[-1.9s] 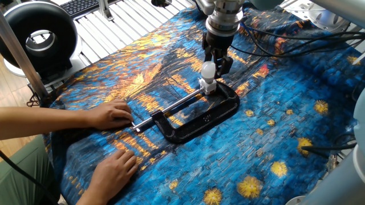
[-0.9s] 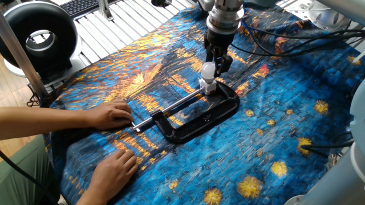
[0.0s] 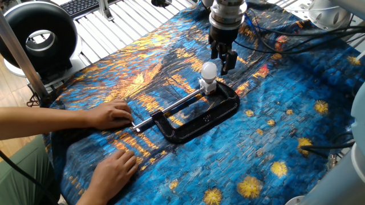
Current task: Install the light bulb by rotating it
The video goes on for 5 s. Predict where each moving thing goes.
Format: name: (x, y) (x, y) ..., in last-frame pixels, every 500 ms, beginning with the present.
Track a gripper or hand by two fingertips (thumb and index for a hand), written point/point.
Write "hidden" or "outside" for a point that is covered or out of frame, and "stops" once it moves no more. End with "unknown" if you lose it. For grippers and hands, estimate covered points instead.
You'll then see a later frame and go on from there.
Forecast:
gripper: (223, 75)/(214, 60) (221, 75)/(213, 60) (215, 76)/(207, 62) (213, 77)/(206, 63) (214, 77)/(207, 64) (213, 77)/(208, 66) (212, 76)/(208, 67) (210, 73)/(208, 65) (208, 71)/(208, 65) (205, 71)/(207, 65) (205, 70)/(208, 64)

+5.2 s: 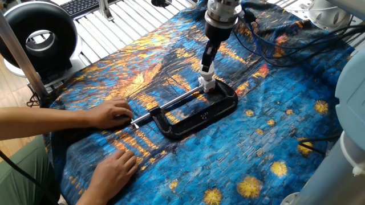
hand on the right: (109, 157)/(123, 150) (109, 157)/(123, 150) (109, 157)/(122, 150) (109, 157)/(122, 150) (125, 133)/(139, 123) (163, 83)/(178, 68) (188, 69)/(207, 64) (195, 65)/(212, 62) (197, 65)/(214, 64) (196, 71)/(215, 69) (181, 88)/(200, 82)
gripper: (205, 71)/(209, 63) (208, 74)/(214, 63) (212, 74)/(215, 61) (215, 74)/(212, 59) (229, 64)/(223, 48) (230, 63)/(223, 44) (221, 65)/(214, 48) (214, 66)/(208, 49) (212, 65)/(205, 49) stops

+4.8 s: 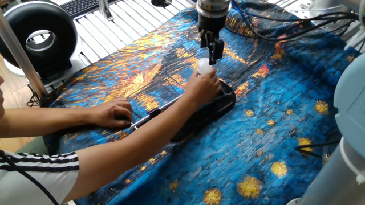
hand on the right: (196, 71)/(214, 69) (159, 113)/(179, 100) (141, 171)/(157, 168) stops
gripper: (212, 64)/(204, 49) (210, 64)/(203, 49) (209, 65)/(201, 50) (208, 67)/(199, 52) (209, 69)/(200, 55) (208, 71)/(200, 58) (207, 71)/(200, 59) stops

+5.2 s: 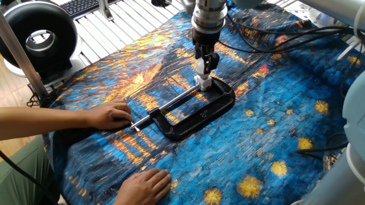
white bulb socket: (203, 83) (203, 83) (203, 83) (203, 82) (202, 82) (199, 80) (198, 79) stops
hand on the right: (141, 172)/(157, 169) (141, 172)/(157, 169) (141, 172)/(157, 169) (141, 172)/(157, 169) (141, 172)/(157, 169) (140, 169)/(156, 166) (136, 153)/(150, 151) (132, 138)/(144, 135) (130, 128)/(140, 126) stops
gripper: (206, 73)/(199, 60) (209, 74)/(200, 61) (210, 74)/(201, 61) (209, 73)/(201, 63) (206, 71)/(201, 63) (203, 69)/(199, 63) (202, 68)/(199, 62) (200, 66)/(198, 60) (200, 65)/(199, 60) (201, 63)/(201, 59) (201, 60)/(201, 57)

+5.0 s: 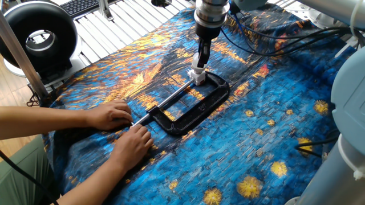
hand on the left: (129, 122)/(132, 120) (129, 122)/(132, 120) (129, 122)/(132, 120) (125, 122)/(130, 117) (126, 121)/(132, 114) (142, 119)/(141, 110) (143, 117)/(143, 107) stops
hand on the right: (130, 128)/(140, 125) (131, 128)/(141, 125) (131, 128)/(141, 124) (142, 124)/(153, 117) (150, 121)/(163, 113) (148, 120)/(162, 111) (148, 116)/(162, 107) stops
gripper: (201, 60)/(201, 57) (199, 57)/(200, 54) (198, 60)/(200, 51) (203, 65)/(204, 48) (207, 64)/(206, 49) (207, 67)/(206, 52) (207, 68)/(206, 54) (205, 66)/(204, 53) (206, 65)/(205, 51) (206, 66)/(206, 54) (206, 66)/(207, 54)

